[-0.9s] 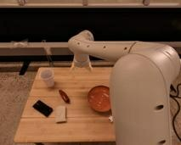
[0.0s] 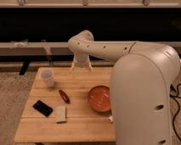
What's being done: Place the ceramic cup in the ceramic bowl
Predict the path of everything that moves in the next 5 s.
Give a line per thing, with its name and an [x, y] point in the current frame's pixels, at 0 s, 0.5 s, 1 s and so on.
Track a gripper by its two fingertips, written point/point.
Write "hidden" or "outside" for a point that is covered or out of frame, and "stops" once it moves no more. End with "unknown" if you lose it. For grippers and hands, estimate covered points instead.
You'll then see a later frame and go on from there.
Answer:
translucent white cup: [48, 78] [48, 78] [48, 78] [48, 78] [48, 78] [48, 78] [48, 78] [48, 79] [50, 79] [59, 78] [75, 78]
robot gripper: [71, 72]/[92, 72] [71, 72]/[92, 72] [71, 72]/[92, 72] [70, 71]/[91, 70] [58, 68]/[79, 68] [47, 71]/[66, 68] [48, 73]/[61, 71] [51, 76]/[59, 73] [55, 77]/[56, 76] [63, 76]/[65, 76] [81, 77]/[82, 77]

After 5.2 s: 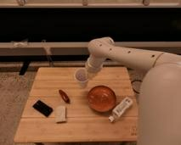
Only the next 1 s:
translucent white cup: [82, 78] [98, 81] [104, 86]
robot gripper: [87, 78]/[89, 78] [104, 82]/[105, 82] [109, 87]/[110, 87]

